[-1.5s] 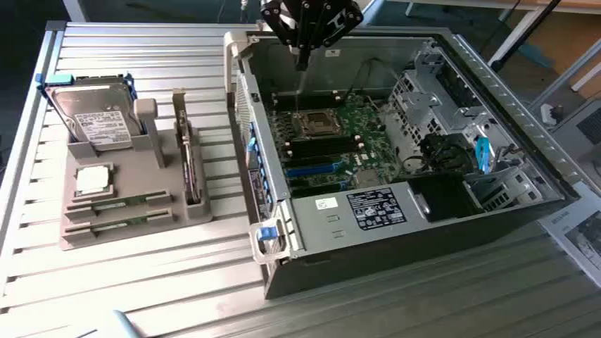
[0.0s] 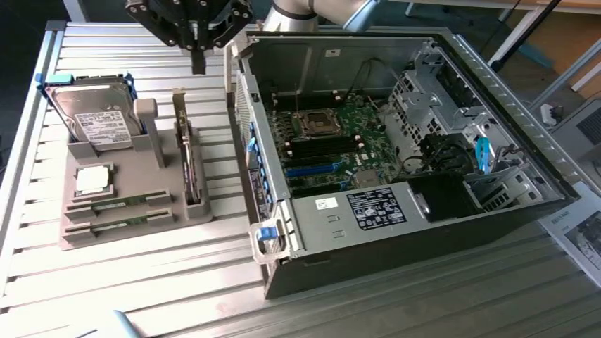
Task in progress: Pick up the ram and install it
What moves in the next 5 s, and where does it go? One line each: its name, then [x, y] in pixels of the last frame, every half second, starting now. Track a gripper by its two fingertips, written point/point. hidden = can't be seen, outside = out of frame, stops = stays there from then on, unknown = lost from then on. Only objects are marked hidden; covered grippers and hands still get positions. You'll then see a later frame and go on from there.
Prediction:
black two-finger gripper: [195, 74]/[202, 74] [165, 75]/[172, 75] [135, 77]/[142, 76] [116, 79]/[123, 78] [105, 83]/[113, 82] [101, 90]/[110, 89] [98, 96]/[107, 95] [95, 101]/[104, 100] [91, 109]/[99, 108] [86, 118]/[95, 117] [85, 126]/[93, 125]

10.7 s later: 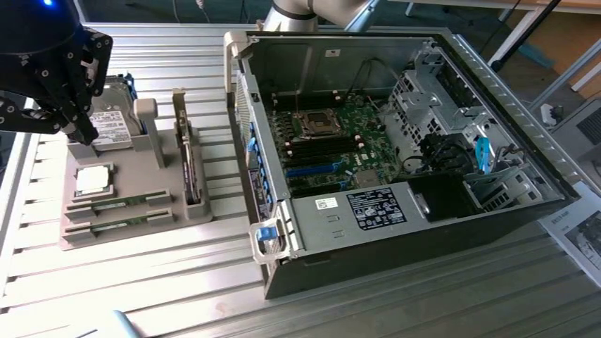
black two-finger gripper: [86, 144]/[93, 139] [87, 145]/[92, 139] [87, 146]/[92, 140] [87, 146]/[91, 140] [86, 147]/[89, 141] [86, 148]/[88, 142] [86, 152]/[88, 146] [87, 157]/[88, 151] [88, 162]/[89, 156] [90, 168]/[91, 161] [94, 175]/[95, 169]

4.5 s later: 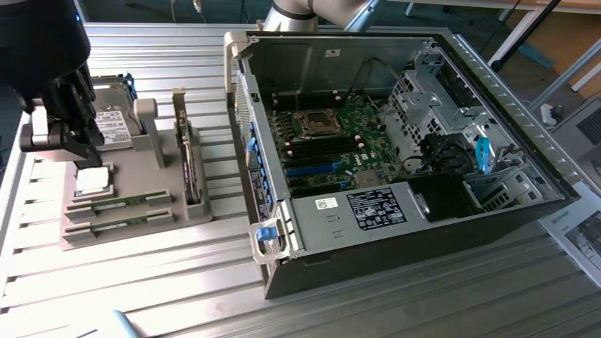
black two-finger gripper: [90, 168]/[91, 161] [94, 175]/[95, 169] [98, 182]/[99, 176] [101, 189]/[102, 183] [105, 195]/[105, 189] [108, 200]/[108, 194] [110, 204]/[110, 198] [113, 209]/[113, 203] [115, 214]/[115, 208] [117, 218]/[117, 213] [120, 222]/[120, 217]

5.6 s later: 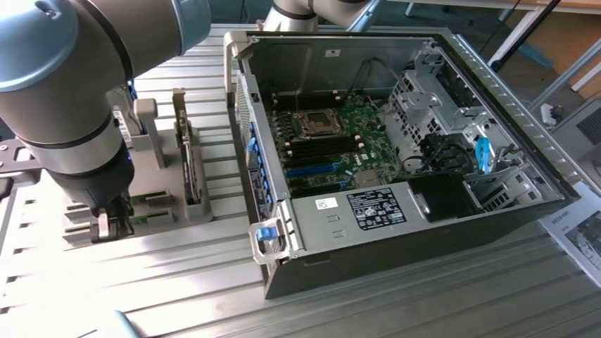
green RAM stick: [118, 223] [118, 223] [119, 223] [120, 223] [120, 223] [119, 223] [118, 221] [116, 219] [114, 216] [112, 212] [109, 209]
black two-finger gripper: [122, 226]/[122, 221] [123, 226]/[123, 221] [124, 225]/[124, 222] [125, 225]/[125, 222] [125, 224]/[125, 221] [124, 224]/[124, 221] [123, 222]/[123, 219] [121, 219]/[121, 216] [119, 216]/[119, 213] [117, 212]/[117, 210] [114, 208]/[114, 205]

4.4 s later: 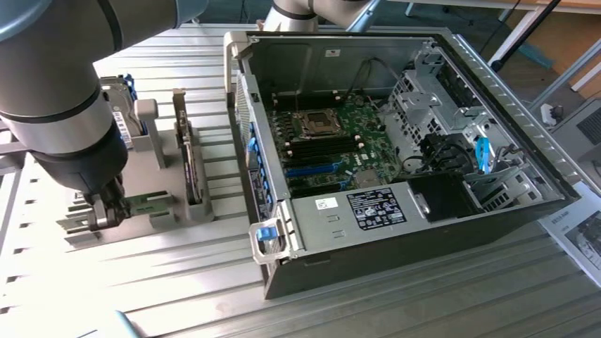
green RAM stick: [113, 213] [110, 210] [106, 206] [102, 202] [96, 194] [90, 186] [77, 172] [70, 164] [65, 156] [69, 154] [75, 154]
black two-finger gripper: [117, 213]/[117, 210] [115, 209]/[115, 206] [112, 205]/[112, 202] [108, 201]/[108, 198] [103, 193]/[103, 190] [99, 186]/[99, 182] [89, 173]/[89, 169] [84, 165]/[84, 161] [79, 157]/[79, 153] [82, 155]/[82, 151] [88, 154]/[88, 150]

